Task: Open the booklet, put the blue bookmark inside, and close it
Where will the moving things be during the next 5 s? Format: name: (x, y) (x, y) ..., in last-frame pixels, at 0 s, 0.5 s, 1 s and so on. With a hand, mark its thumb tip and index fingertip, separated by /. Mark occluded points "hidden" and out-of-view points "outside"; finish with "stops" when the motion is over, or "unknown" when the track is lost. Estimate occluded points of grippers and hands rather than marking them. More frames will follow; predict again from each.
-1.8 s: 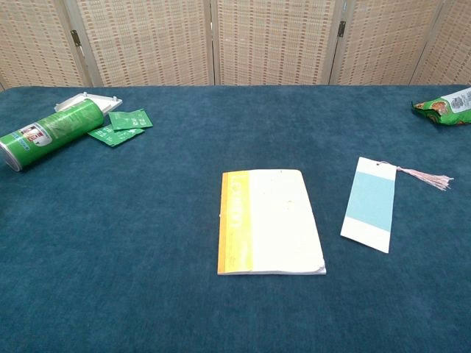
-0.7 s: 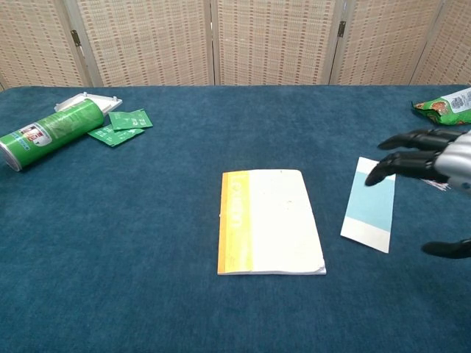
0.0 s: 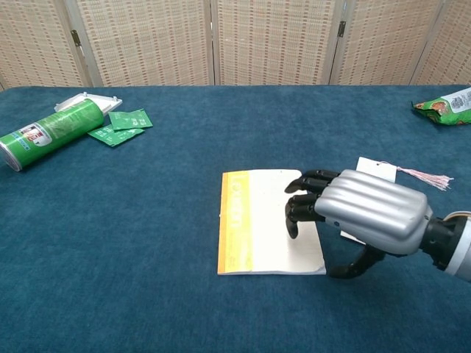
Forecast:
white and yellow booklet: (269, 222) (269, 220) (269, 218) (265, 212) (262, 207) (260, 207) (259, 207) (237, 206) (219, 208) (215, 212) (215, 210)
right robot hand: (329, 272)/(294, 235) (313, 267)/(284, 236) (298, 260)/(272, 234) (277, 227)/(242, 196) (255, 200)/(201, 150) (237, 178)/(162, 95) (233, 149)/(174, 67) (199, 179)/(133, 104) (189, 215)/(120, 148) (196, 233)/(128, 170) (240, 203)/(173, 139)

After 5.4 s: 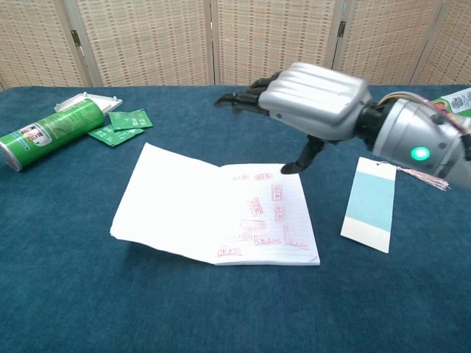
blue bookmark with pink tassel: (371, 204) (371, 204) (371, 204) (371, 204) (372, 203) (373, 202) (355, 192) (307, 188) (262, 204) (237, 210) (230, 212)
right robot hand: (283, 170)/(216, 104) (386, 212)/(314, 180) (411, 213)/(339, 188) (408, 219)/(340, 195) (401, 222)/(342, 200) (394, 220)/(349, 204) (376, 209)/(330, 194) (331, 199)/(281, 192) (285, 209)/(234, 213) (260, 214)/(209, 221) (253, 216)/(202, 222)

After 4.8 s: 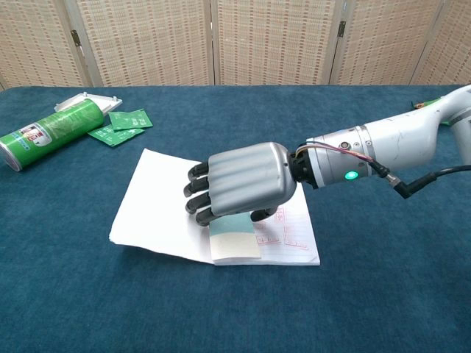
right robot hand: (253, 217)/(202, 223) (252, 215)/(200, 221) (251, 215)/(193, 220) (256, 214)/(198, 216) (243, 198)/(199, 201) (226, 184)/(194, 192) (227, 179)/(199, 187) (231, 178)/(203, 185) (233, 178)/(205, 185) (233, 175)/(206, 182) (228, 174)/(201, 180)

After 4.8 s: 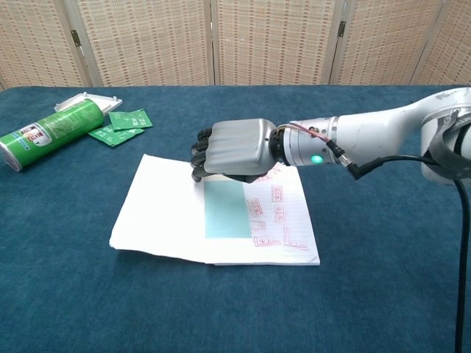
white and yellow booklet: (215, 212) (216, 214) (215, 211) (215, 211) (215, 211) (215, 211) (215, 211) (215, 211) (216, 210) (224, 205) (249, 204)
blue bookmark with pink tassel: (227, 214) (230, 214) (233, 214) (233, 214) (233, 214) (233, 214) (233, 214) (233, 214) (233, 214) (235, 213) (238, 214)
left robot hand: outside outside outside outside outside outside (11, 180)/(39, 114) (65, 196)/(103, 131) (116, 208)/(152, 140) (152, 187)/(185, 110) (195, 158)/(218, 77)
right robot hand: (224, 174)/(197, 180) (234, 175)/(207, 181) (240, 175)/(213, 180) (232, 163)/(203, 168) (244, 163)/(185, 146) (334, 150)/(268, 107) (411, 143)/(341, 76) (435, 150)/(366, 78) (445, 145)/(379, 69) (454, 136)/(391, 56) (457, 129)/(396, 45)

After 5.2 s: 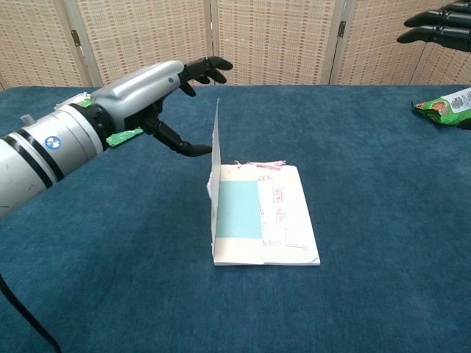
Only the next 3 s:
white and yellow booklet: (258, 206) (265, 204) (266, 213) stops
left robot hand: (210, 149)/(231, 67) (256, 172)/(282, 88) (256, 212)/(287, 137) (252, 229)/(284, 160) (211, 209)/(236, 141) (108, 146)/(118, 67) outside
right robot hand: (458, 125)/(398, 40) (456, 121)/(397, 32) (456, 120)/(398, 31) (460, 120)/(403, 31) (465, 124)/(420, 36) (469, 133)/(453, 45) outside

